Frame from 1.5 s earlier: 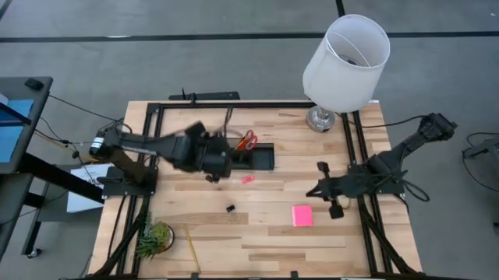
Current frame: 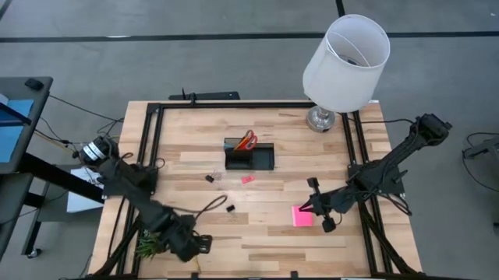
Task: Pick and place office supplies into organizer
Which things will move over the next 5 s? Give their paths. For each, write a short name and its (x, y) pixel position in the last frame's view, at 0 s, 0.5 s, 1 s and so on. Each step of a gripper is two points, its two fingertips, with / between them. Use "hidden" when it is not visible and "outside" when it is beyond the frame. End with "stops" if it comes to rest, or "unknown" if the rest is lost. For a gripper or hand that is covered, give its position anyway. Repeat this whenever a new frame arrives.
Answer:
potted succulent plant: (155, 238) (155, 238) (154, 237) (169, 221) (181, 207) (182, 203) (180, 202) (182, 201) (185, 201) stops
yellow pencil: (193, 249) hidden hidden hidden (215, 239) (224, 233) (233, 228) stops
robot's left gripper: (191, 254)/(197, 255) (186, 251)/(192, 251) (191, 247)/(196, 248) (200, 241)/(205, 245) (191, 234)/(196, 238) (205, 222)/(209, 227) (183, 204)/(189, 207) (178, 205)/(183, 208) (185, 201)/(191, 204) (186, 194)/(191, 197) (184, 193)/(185, 193)
robot's right gripper: (299, 210)/(299, 210) (294, 201)/(294, 201) (291, 198)/(291, 198) (291, 199)/(291, 198) (291, 200)/(291, 199) (291, 200)/(291, 200) (290, 205)/(290, 205) (288, 210)/(288, 209) stops

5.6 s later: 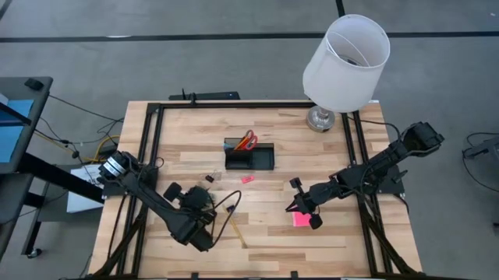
robot's left gripper: (196, 192)/(196, 192) (189, 200)/(189, 200) (183, 187)/(183, 187) (189, 187)/(194, 189) (189, 188)/(195, 191) (196, 194)/(202, 197) (230, 216)/(234, 222) (254, 233)/(253, 241) (249, 246)/(246, 253) (249, 242)/(247, 249) (248, 242)/(247, 249)
robot's right gripper: (286, 211)/(286, 211) (287, 212)/(287, 212) (287, 212)/(286, 212) (287, 212)/(286, 212) (287, 214)/(287, 213) (288, 217)/(288, 217) (293, 228)/(292, 228) (294, 232)/(294, 231) (281, 206)/(281, 205) (269, 154)/(269, 154) (259, 156)/(260, 154)

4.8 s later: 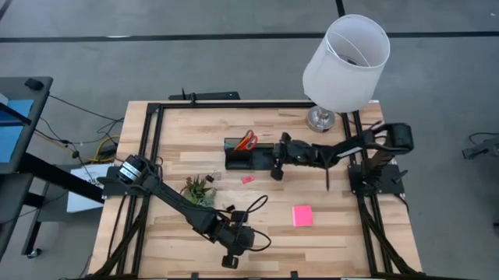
robot's right gripper: (263, 154)/(263, 154) (260, 160)/(262, 154) (265, 159)/(265, 155) (264, 158)/(265, 152) (266, 158)/(266, 157) (262, 156)/(263, 153) (268, 163)/(269, 154) (271, 169)/(271, 158) (272, 171)/(273, 160) (275, 177)/(274, 167) (281, 179)/(279, 170)

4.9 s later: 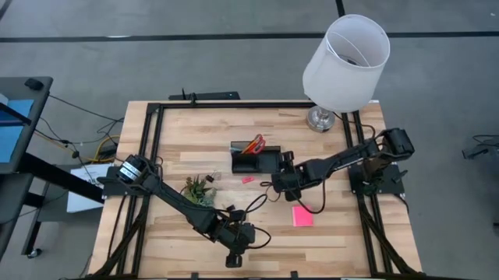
robot's left gripper: (249, 241)/(249, 249) (249, 241)/(248, 248) (244, 245)/(241, 252) (250, 250)/(246, 256) (246, 244)/(242, 250) (238, 254)/(233, 259) (241, 252)/(235, 256) (240, 252)/(234, 256) (237, 251)/(232, 255) (236, 252)/(235, 252) (254, 236)/(254, 236)
robot's right gripper: (281, 178)/(280, 168) (278, 187)/(277, 178) (315, 222)/(311, 213) (329, 237)/(322, 228) (329, 242)/(323, 233) stops

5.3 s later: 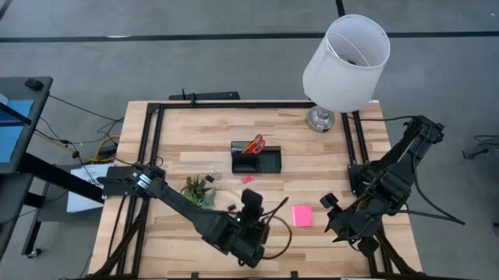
yellow pencil: (233, 197) hidden hidden hidden hidden (273, 161) (273, 166) (274, 171) stops
robot's left gripper: (262, 211)/(262, 211) (263, 166)/(263, 166) (252, 131)/(252, 131) (272, 138)/(272, 138) (263, 135)/(263, 135) (258, 138)/(258, 138) (260, 161)/(260, 161) (261, 185)/(261, 186) (271, 186)/(272, 188) (253, 176)/(253, 176) (246, 181)/(246, 181)
robot's right gripper: (333, 241)/(326, 233) (333, 242)/(326, 233) (330, 241)/(324, 233) (337, 251)/(330, 244) (348, 263)/(339, 256) (347, 265)/(338, 258) (313, 238)/(310, 229) (309, 230)/(307, 221) (308, 221)/(305, 212) (285, 199)/(281, 193) (274, 188)/(271, 184)

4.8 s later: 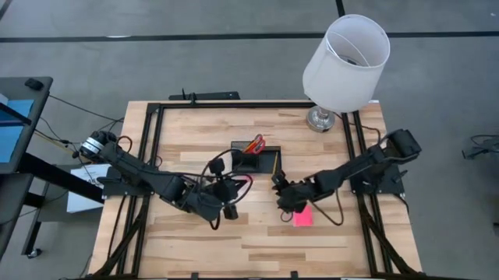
yellow pencil: (274, 173) (274, 173) (275, 172) (269, 148) hidden (253, 145) stops
black desk organizer: (256, 159) (256, 159) (269, 158) stops
red-handled scissors: (255, 145) (255, 145) (271, 145) stops
robot's left gripper: (247, 179)/(247, 179) (245, 182)/(245, 182) (243, 180)/(243, 180) (239, 187)/(239, 187) (238, 192)/(238, 192) (237, 192)/(237, 192) (237, 193)/(237, 193) (237, 191)/(237, 191) (254, 193)/(256, 197) (249, 176)/(252, 180) (252, 178)/(253, 183)
robot's right gripper: (276, 193)/(273, 188) (271, 185)/(268, 181) (266, 181)/(266, 180) (262, 149)/(262, 148) (249, 140)/(249, 139) (244, 142)/(245, 138) (259, 145)/(260, 138) (316, 189)/(315, 183) (316, 199)/(314, 193) (316, 208)/(314, 203) (315, 209)/(314, 203)

